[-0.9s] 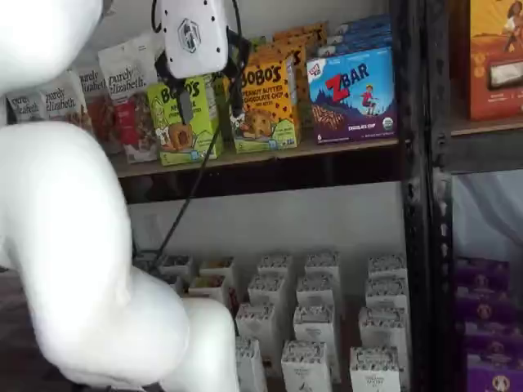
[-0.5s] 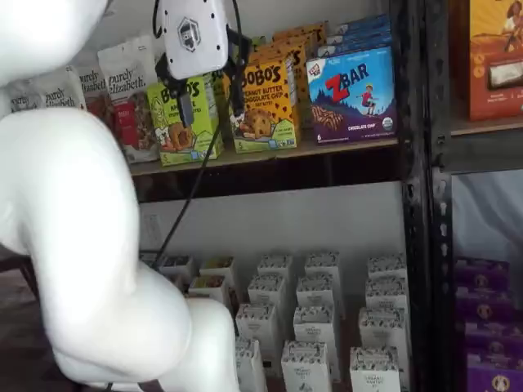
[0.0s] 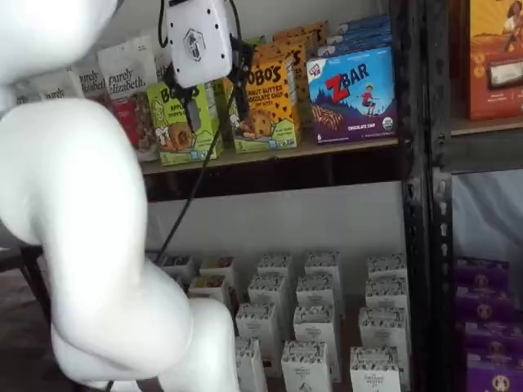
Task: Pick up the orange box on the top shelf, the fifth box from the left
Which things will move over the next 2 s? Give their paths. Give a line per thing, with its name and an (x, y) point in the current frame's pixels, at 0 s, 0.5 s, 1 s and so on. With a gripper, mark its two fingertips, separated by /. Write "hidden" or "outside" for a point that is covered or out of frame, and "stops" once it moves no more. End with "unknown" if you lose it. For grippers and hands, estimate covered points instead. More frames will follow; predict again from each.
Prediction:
gripper: (200, 127)/(244, 117) (208, 113)/(249, 104) (208, 100)/(247, 91) (220, 82)/(258, 73) (230, 83)/(268, 74)

